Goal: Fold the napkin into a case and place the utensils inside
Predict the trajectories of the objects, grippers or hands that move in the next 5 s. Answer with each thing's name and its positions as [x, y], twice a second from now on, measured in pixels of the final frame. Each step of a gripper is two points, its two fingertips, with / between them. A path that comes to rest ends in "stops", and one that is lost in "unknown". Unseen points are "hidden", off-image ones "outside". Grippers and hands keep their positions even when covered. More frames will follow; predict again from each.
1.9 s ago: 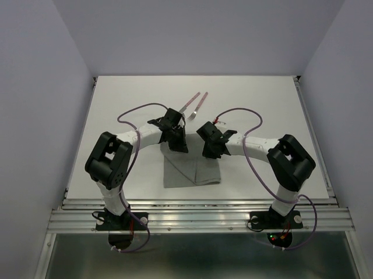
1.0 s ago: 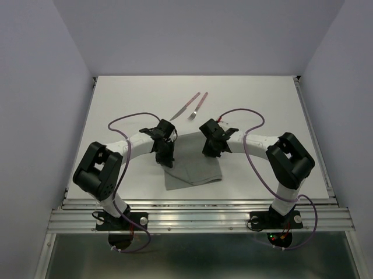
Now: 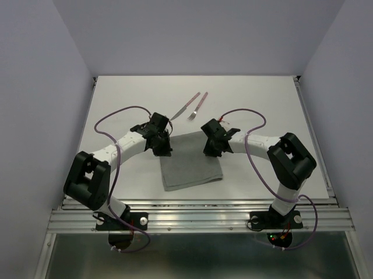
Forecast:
robot's left gripper: [170, 155]/[170, 155] [167, 147]/[167, 147] [166, 142]/[166, 142] [167, 142]/[167, 142] [166, 142]/[166, 142] [166, 141]/[166, 141] [153, 122]/[153, 122] [134, 133]/[134, 133] stops
robot's right gripper: [208, 153]/[208, 153] [211, 152]/[211, 152] [221, 178]/[221, 178] [219, 160]/[219, 160] [215, 133]/[215, 133] [214, 135]/[214, 135] [199, 141]/[202, 141] [167, 177]/[177, 172] [165, 183]/[172, 179] [167, 182]/[169, 181] [169, 179]/[169, 179]

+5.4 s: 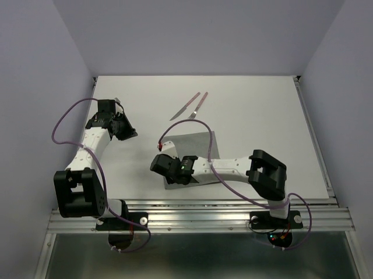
robot's right gripper: [172, 173]/[172, 173] [183, 156]/[183, 156] [177, 164]/[181, 162] [165, 183]/[172, 178] [168, 181]/[169, 180] [168, 178]/[169, 178] [171, 175]/[171, 175] [191, 145]/[191, 145] [201, 137]/[201, 137] [202, 136]/[202, 136] [204, 139]/[205, 139]

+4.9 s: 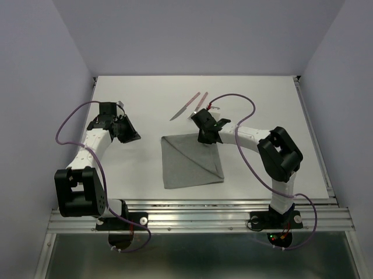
robot's left gripper: [140, 137]/[140, 137] [147, 140]/[148, 139] [164, 138]/[164, 138] [167, 139]/[167, 139] [166, 140]/[166, 140] [171, 136]/[171, 136] [172, 139]/[172, 139] [170, 139]/[170, 139] [167, 133]/[167, 133] [167, 139]/[167, 139] [166, 141]/[166, 141]
robot's right gripper: [204, 139]/[204, 139] [202, 138]/[208, 139] [211, 139]/[213, 139] [207, 162]/[207, 162] [213, 169]/[213, 169] [216, 162]/[216, 162] [219, 172]/[219, 172] [213, 165]/[213, 165] [214, 173]/[214, 173] stops

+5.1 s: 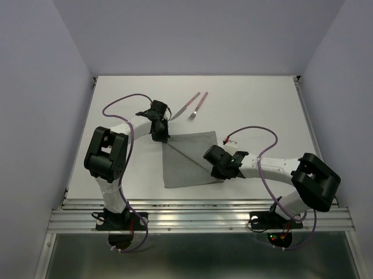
grey cloth napkin: [192, 159] [192, 159] [192, 159] [192, 159] [192, 159] [191, 159] [186, 160] [180, 160] stops
robot's left gripper: [166, 141]/[166, 141] [168, 133]/[168, 133] [169, 134]/[169, 134] [168, 134]/[168, 134] [166, 134]/[166, 134] [160, 134]/[160, 134] [158, 134]/[158, 134] [158, 133]/[158, 133] [173, 147]/[178, 147] [196, 176]/[205, 180] [198, 180]/[207, 185]
robot's right gripper: [216, 174]/[216, 174] [218, 171]/[218, 171] [218, 172]/[218, 172] [222, 166]/[222, 166] [221, 164]/[221, 164] [215, 166]/[215, 166] [212, 171]/[212, 171] [193, 175]/[193, 175] [223, 156]/[226, 158] [234, 152]/[241, 155] [232, 152]/[239, 155]

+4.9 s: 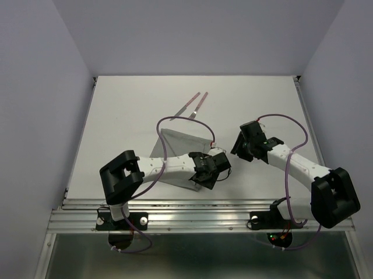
robot's left gripper: [199, 180]/[208, 185] [194, 178]/[204, 183] [196, 178]/[203, 182] [196, 179]/[204, 184] [196, 181]/[202, 184] [198, 180]/[198, 180] [195, 177]/[195, 177] [197, 173]/[197, 173] stops
robot's right gripper: [232, 152]/[239, 155] [231, 153]/[239, 156] [230, 152]/[238, 156] [229, 152]/[238, 156] [229, 152]/[238, 157] [224, 154]/[235, 159] [208, 158]/[220, 165] [199, 151]/[208, 158] [197, 148]/[202, 153] [197, 147]/[201, 151] [200, 148]/[200, 148]

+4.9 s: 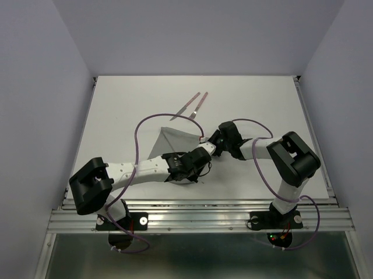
grey cloth napkin: [177, 156] [181, 158] [184, 158] stops
robot's left gripper: [195, 174]/[195, 174] [189, 170]/[202, 179] [201, 173]/[214, 182] [196, 172]/[207, 178] [199, 171]/[212, 179] [202, 171]/[214, 178] [198, 173]/[210, 180] [196, 172]/[205, 178] [198, 175]/[203, 178] [201, 176]/[203, 177] [203, 177]/[203, 177]
robot's right gripper: [199, 148]/[200, 149] [204, 150]/[204, 150] [210, 152]/[210, 152] [213, 150]/[213, 150] stops

